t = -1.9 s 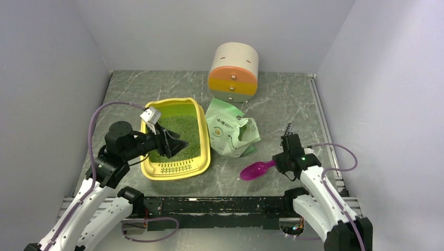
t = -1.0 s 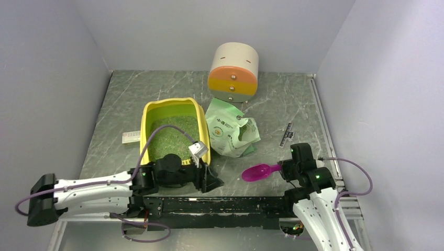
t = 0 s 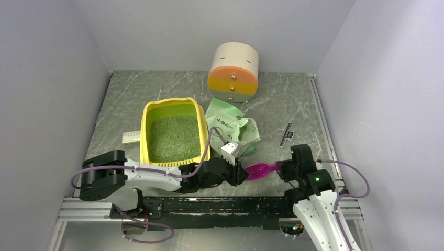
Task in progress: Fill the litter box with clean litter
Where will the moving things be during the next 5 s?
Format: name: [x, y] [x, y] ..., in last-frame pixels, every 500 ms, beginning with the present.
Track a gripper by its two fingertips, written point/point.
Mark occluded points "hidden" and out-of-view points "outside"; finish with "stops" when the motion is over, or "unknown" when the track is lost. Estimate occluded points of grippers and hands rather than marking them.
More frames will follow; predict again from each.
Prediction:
magenta plastic scoop: [261, 171] [259, 160] [257, 142] [237, 131] [225, 124] stops
robot's left gripper: [248, 171]/[251, 174] [250, 169]/[251, 169] [244, 143]/[245, 144] [221, 128]/[222, 129] [206, 123]/[206, 123] stops
robot's right gripper: [277, 164]/[278, 169] [273, 148]/[279, 164] [267, 127]/[283, 128] [251, 133]/[263, 122] [243, 135]/[248, 122] [242, 133]/[244, 122] [242, 130]/[242, 125] [240, 127]/[240, 123] stops

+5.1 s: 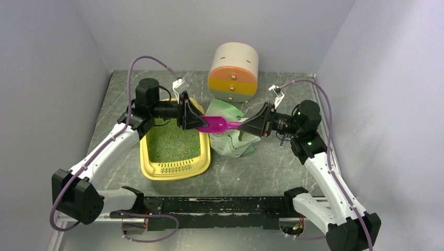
magenta plastic scoop: [223, 125] [244, 119] [259, 121] [263, 133] [255, 133] [247, 134] [244, 133] [242, 131] [239, 127] [232, 121] [238, 123]
light green litter bag: [231, 129] [231, 129] [231, 129] [231, 129] [231, 129] [231, 130] [231, 128] [233, 125] [232, 123] [227, 120] [225, 123]
robot's left gripper: [206, 118]/[207, 124] [186, 97]/[198, 108] [184, 98]/[197, 110] [186, 98]/[198, 111] [196, 102]/[206, 115] [201, 102]/[210, 114] [212, 107]/[214, 115] [224, 103]/[225, 110] [227, 105]/[227, 105] [213, 95]/[213, 95] [212, 101]/[212, 101]
robot's right gripper: [238, 126]/[238, 125] [252, 120]/[254, 120] [277, 122]/[281, 124] [273, 133]/[278, 135] [262, 129]/[266, 131] [252, 132]/[257, 134] [244, 126]/[249, 128] [243, 122]/[248, 124] [240, 122]/[244, 123] [231, 114]/[235, 116] [242, 118]/[244, 120]

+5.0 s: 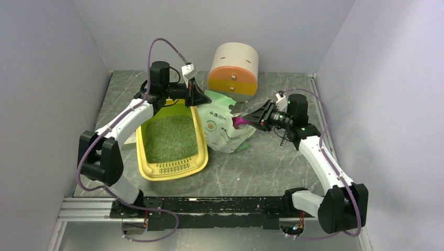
magenta plastic scoop: [238, 123] [248, 121] [250, 126] [252, 130] [253, 131] [254, 130] [255, 126] [255, 120] [250, 120] [239, 124] [225, 129]
robot's left gripper: [212, 101]/[212, 101] [212, 101]/[212, 101] [214, 102]/[214, 102] [213, 104]/[213, 104] [214, 104]/[214, 104] [213, 103]/[213, 103] [212, 100]/[212, 100] [211, 99]/[211, 99] [210, 98]/[214, 101] [205, 91]/[215, 100] [186, 76]/[201, 82]
robot's right gripper: [244, 117]/[245, 120] [261, 118]/[262, 121] [268, 125]/[268, 128] [270, 129]/[270, 132] [264, 134]/[262, 137] [269, 133]/[268, 136] [274, 127]/[273, 130] [276, 125]/[274, 128] [273, 120]/[271, 123] [258, 123]/[257, 126] [247, 127]/[247, 130]

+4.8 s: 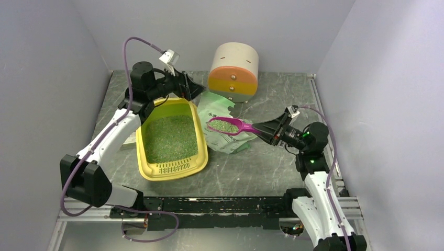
magenta plastic scoop: [231, 127] [212, 134] [194, 132] [179, 128] [169, 121] [165, 116] [168, 113] [182, 112] [208, 121] [235, 130] [249, 130]
robot's left gripper: [193, 80]/[206, 88] [171, 74]/[189, 76] [152, 74]/[173, 72] [149, 76]/[171, 74] [149, 78]/[172, 75] [140, 81]/[164, 76] [141, 81]/[164, 77] [143, 81]/[166, 77] [147, 79]/[170, 75] [166, 75]/[187, 75] [185, 87]/[202, 93]
robot's right gripper: [252, 125]/[251, 128] [231, 130]/[231, 133] [197, 136]/[199, 138] [184, 129]/[188, 131] [178, 117]/[182, 119] [169, 110]/[174, 112] [172, 111]/[177, 112] [180, 108]/[185, 110] [191, 117]/[196, 117] [240, 131]/[244, 132] [268, 128]/[273, 129]

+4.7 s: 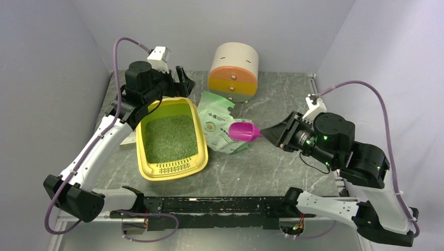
magenta plastic scoop: [248, 132] [250, 129] [252, 126] [251, 126] [245, 129] [244, 129] [241, 130] [238, 130] [235, 129] [233, 125] [245, 127]
robot's left gripper: [176, 80]/[195, 83] [189, 89]/[204, 97] [197, 97]/[209, 106] [199, 106]/[208, 114] [207, 112]/[210, 115] [210, 113]/[210, 113] stops
robot's right gripper: [261, 131]/[265, 132] [266, 126]/[271, 128] [260, 118]/[265, 119] [253, 117]/[257, 119] [246, 124]/[250, 125] [249, 123]/[253, 125] [239, 126]/[243, 127] [233, 124]/[237, 125] [234, 126]/[237, 128] [239, 124]/[240, 127] [255, 125]/[255, 128]

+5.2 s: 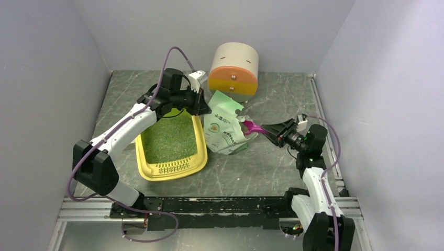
magenta plastic scoop: [250, 128] [254, 131] [253, 132] [251, 132] [251, 131] [252, 131] [255, 132] [257, 132] stops
robot's right gripper: [262, 126]/[262, 129] [270, 131]/[269, 135] [266, 130]/[266, 133] [263, 132]/[262, 135] [258, 132]/[257, 135] [260, 131]/[259, 134] [269, 134]/[269, 137] [273, 132]/[272, 135] stops

